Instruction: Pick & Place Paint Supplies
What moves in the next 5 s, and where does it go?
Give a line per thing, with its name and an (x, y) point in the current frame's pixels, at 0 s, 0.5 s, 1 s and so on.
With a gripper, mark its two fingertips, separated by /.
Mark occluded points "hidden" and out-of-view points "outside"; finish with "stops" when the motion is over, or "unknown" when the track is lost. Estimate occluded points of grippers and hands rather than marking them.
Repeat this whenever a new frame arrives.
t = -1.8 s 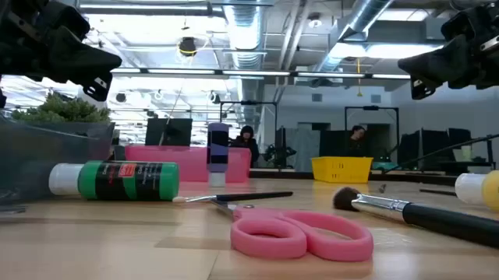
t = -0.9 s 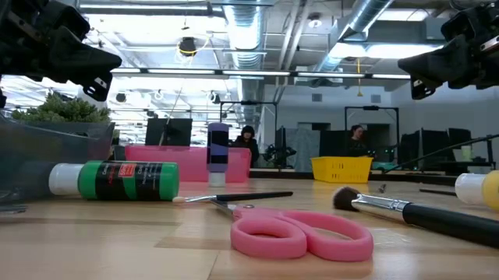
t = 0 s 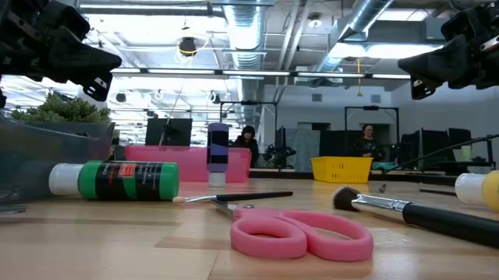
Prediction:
robot's left gripper: (121, 65)/(121, 65) (129, 21)/(129, 21) outside outside outside outside outside (143, 19)/outside (108, 98)/(136, 104) (93, 121)/(123, 134) (59, 130)/(89, 141)
robot's right gripper: (399, 66)/(399, 66) (399, 66)/(399, 66) (399, 66)/(399, 66) outside outside outside outside outside outside outside outside

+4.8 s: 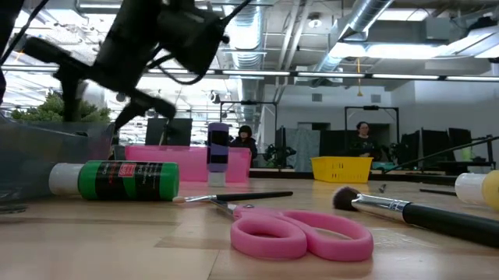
orange paint bottle: hidden hidden hidden hidden hidden hidden hidden hidden hidden (141, 118) (205, 30)
robot's left gripper: (66, 130)/(97, 142) (57, 141)/(88, 149) (72, 154)/(100, 159) (84, 155)/(108, 160) (81, 158)/(104, 165) (77, 168)/(99, 175) (77, 171)/(100, 178) (79, 178)/(93, 181) (90, 171)/(105, 173) (123, 123)/(136, 118) (213, 10)/outside

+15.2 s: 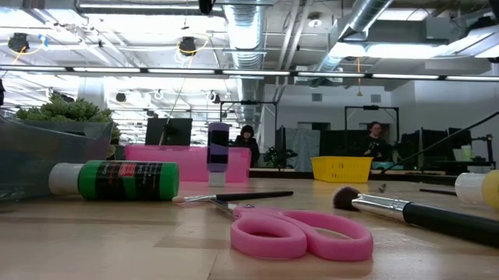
orange paint bottle: hidden hidden (278, 10) (310, 54) (329, 110) (344, 143) (340, 152) (340, 154) (341, 156) stops
robot's left gripper: outside outside (240, 15)/outside (228, 34)/(233, 16) (225, 42)/(232, 27) (225, 42)/(233, 26) (227, 39)/(236, 22) (229, 37)/(237, 20) (229, 37)/(237, 19) (229, 35)/(238, 16) (230, 34)/(239, 14)
robot's right gripper: outside outside outside (301, 41)/(304, 44) (319, 105)/(324, 107) (334, 135)/(339, 136) (330, 144)/(334, 144) (331, 148)/(336, 148) (330, 147)/(334, 147) (328, 153)/(332, 153) (330, 156)/(338, 157)

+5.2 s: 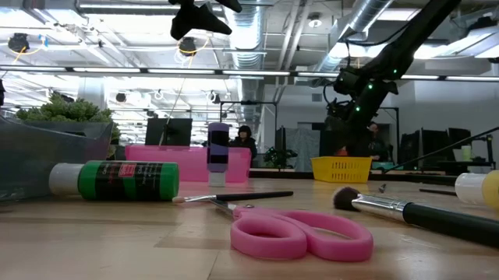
purple paint bottle: (218, 154) (218, 154) (218, 154) (218, 154) (218, 154) (218, 154) (218, 154) (252, 122) (272, 61) (292, 1) hidden
robot's left gripper: (231, 32)/(240, 13) (230, 31)/(238, 11) (220, 38)/(224, 21) (228, 93)/(228, 83) (219, 131)/(218, 126) (218, 138)/(218, 134) (221, 137)/(223, 133) (248, 105)/(254, 97) (264, 23)/(265, 11) (267, 3)/outside outside
robot's right gripper: (329, 154)/(337, 156) (331, 105)/(337, 113) (360, 39)/(361, 57) (363, 21)/(365, 42) (363, 21)/(365, 42) (363, 22)/(365, 43) (362, 23)/(365, 43) (354, 7)/(355, 28) outside outside outside

